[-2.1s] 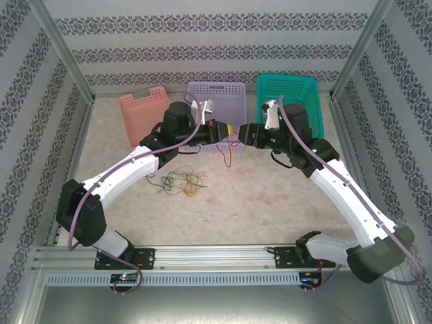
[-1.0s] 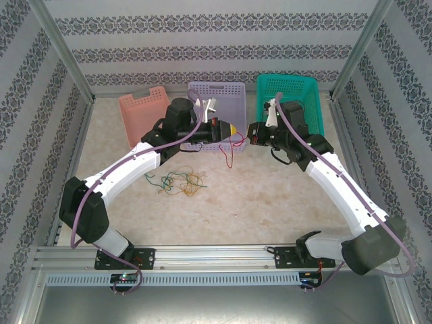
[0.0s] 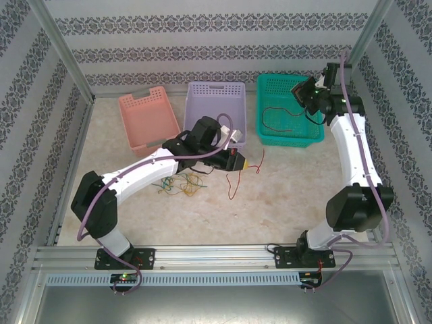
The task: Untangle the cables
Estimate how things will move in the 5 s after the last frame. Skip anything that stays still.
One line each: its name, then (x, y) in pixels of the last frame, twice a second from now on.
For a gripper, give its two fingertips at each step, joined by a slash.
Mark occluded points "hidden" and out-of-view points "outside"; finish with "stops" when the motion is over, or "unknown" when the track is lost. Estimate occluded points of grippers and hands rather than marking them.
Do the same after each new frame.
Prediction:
red cable: (243, 174) (243, 172) (243, 169) (245, 166) (249, 159) (236, 142) (225, 128) (222, 126) (221, 126) (220, 128) (219, 131)
robot's left gripper: (247, 166)/(247, 166) (248, 156)/(248, 156) (248, 159)/(248, 159) (248, 159)/(248, 159) (253, 159)/(253, 159) (243, 137)/(243, 137) (209, 115)/(209, 115) (204, 118)/(204, 118) (204, 118)/(204, 118) (202, 120)/(202, 120) (215, 104)/(215, 104)
robot's right gripper: (293, 92)/(293, 92) (266, 135)/(276, 144) (259, 148)/(267, 153) (272, 129)/(272, 129) (271, 115)/(271, 115) (284, 102)/(292, 111) (242, 149)/(250, 158) (226, 126)/(231, 137) (224, 128)/(227, 133) (228, 138)/(229, 138) (221, 162)/(222, 162)

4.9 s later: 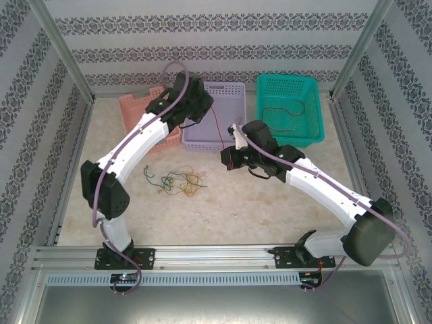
red cable: (218, 130) (222, 130) (222, 128) (212, 102) (206, 90) (208, 98) (209, 103) (211, 103) (206, 100) (203, 130) (200, 160)
robot's left gripper: (208, 101)/(208, 101) (222, 110)/(222, 110) (220, 108)/(220, 108) (207, 86)/(207, 86) (203, 81)/(203, 81) (202, 77)/(203, 77) (204, 85)/(204, 85) (204, 85)/(204, 85) (197, 74)/(197, 74) (202, 80)/(202, 80) (193, 63)/(193, 63)
robot's right gripper: (221, 158)/(221, 158) (223, 170)/(223, 170) (227, 168)/(227, 168) (227, 180)/(236, 177) (229, 153)/(239, 156) (226, 149)/(240, 134) (214, 142)/(223, 126) (214, 135)/(215, 133) (216, 145)/(216, 145) (218, 156)/(218, 156) (219, 183)/(220, 183)

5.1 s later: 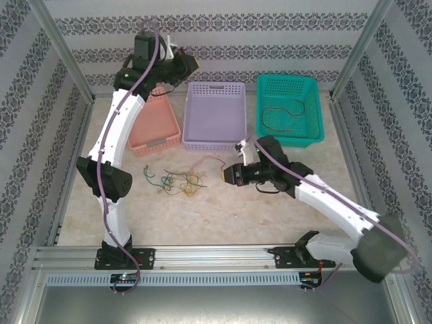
red cable: (199, 166) (236, 148) (289, 105) (292, 106) (293, 107) (288, 108) stops
robot's left gripper: (198, 66)/(198, 66) (210, 97)/(210, 97) (211, 126)/(211, 126) (212, 126)/(212, 126) (210, 128)/(210, 128) (210, 129)/(210, 129) (209, 130)/(209, 130) (166, 163)/(174, 156) (166, 188)/(173, 180) (164, 191)/(172, 181) (168, 192)/(174, 187)
robot's right gripper: (221, 177)/(223, 176) (252, 152)/(252, 152) (291, 109)/(292, 109) (305, 90)/(306, 90) (301, 91)/(301, 91) (291, 109)/(294, 116) (293, 97)/(298, 111) (238, 135)/(247, 137) (198, 189)/(207, 186) (194, 185)/(201, 178) (197, 182)/(197, 182)

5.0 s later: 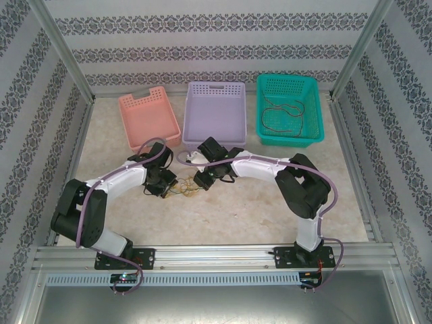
yellow cable: (189, 184) (199, 177) (226, 155) (247, 130) (248, 119) (249, 107) (267, 83) (269, 80) (271, 98) (257, 128) (238, 166)
green cable: (170, 187) (169, 186) (170, 184) (169, 184) (170, 185) (171, 185) (170, 185) (170, 184) (169, 184) (165, 176) (160, 172)
yellow cable: (175, 188) (177, 187) (175, 184) (173, 184) (172, 182) (171, 182) (170, 182) (170, 182) (173, 183) (169, 180) (164, 176)
robot's left gripper: (169, 192)/(173, 187) (163, 186)/(163, 185) (161, 187)/(161, 186) (163, 186)/(163, 185) (168, 180)/(169, 179) (159, 189)/(165, 183) (158, 193)/(166, 185) (159, 193)/(165, 188) (158, 192)/(164, 187) (159, 180)/(160, 180) (155, 172)/(155, 172)
robot's right gripper: (197, 182)/(197, 182) (222, 164)/(222, 164) (272, 128)/(272, 128) (289, 104)/(289, 104) (297, 84)/(297, 84) (296, 71)/(296, 71) (338, 28)/(338, 28) (353, 1)/(353, 1) outside (320, 70)/(320, 70) (294, 162)/(294, 162)

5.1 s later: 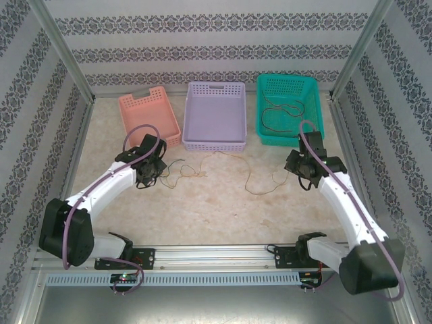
yellow cable: (234, 173) (234, 173) (233, 175) (233, 175) (237, 177) (253, 180) (278, 180) (283, 181) (273, 182) (268, 183) (264, 183)
green cable: (159, 171) (160, 170) (162, 168) (163, 166) (161, 166) (153, 168) (149, 169) (151, 169) (165, 171) stops
yellow cable: (163, 175) (162, 173) (161, 170) (160, 168) (156, 167) (148, 166) (145, 167) (149, 169) (167, 177) stops
robot's left gripper: (155, 172)/(155, 171) (155, 170)/(156, 169) (157, 167)/(158, 167) (158, 164)/(158, 164) (155, 164)/(156, 164) (142, 165)/(142, 164) (139, 166)/(140, 166) (146, 166)/(147, 166) (168, 165)/(178, 155) (208, 170)/(219, 161) (214, 171)/(226, 161)
robot's right gripper: (293, 163)/(295, 165) (251, 156)/(265, 155) (211, 162)/(223, 168) (199, 159)/(207, 169) (203, 163)/(203, 163) (260, 144)/(260, 145) (286, 142)/(286, 142) (299, 140)/(299, 140) (273, 139)/(273, 139) (259, 142)/(259, 142) (249, 144)/(249, 144)

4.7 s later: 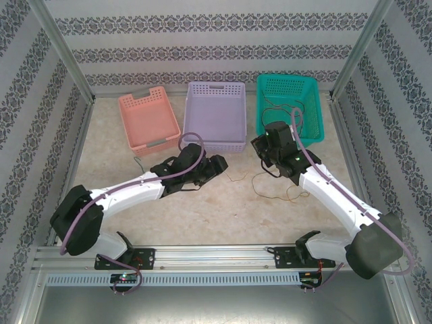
yellow cable: (266, 183) (262, 184) (262, 184) (262, 184) (262, 184) (256, 182) (237, 175) (231, 172) (230, 170) (227, 165) (224, 153)
robot's left gripper: (213, 173)/(225, 165) (214, 173)/(225, 163) (213, 175)/(219, 170) (214, 174)/(215, 172) (203, 160)/(203, 160) (161, 112)/(161, 112) (151, 100)/(151, 100) (166, 98)/(166, 98) (168, 99)/(168, 99) (166, 99)/(166, 98) (114, 102)/(114, 102)
robot's right gripper: (256, 143)/(256, 143) (247, 144)/(247, 145) (246, 145)/(246, 145) (247, 146)/(247, 146) (251, 148)/(251, 148) (236, 152)/(244, 159) (288, 173)/(294, 179) (280, 178)/(287, 181) (268, 182)/(274, 185) (271, 182)/(273, 184) (311, 157)/(311, 157)

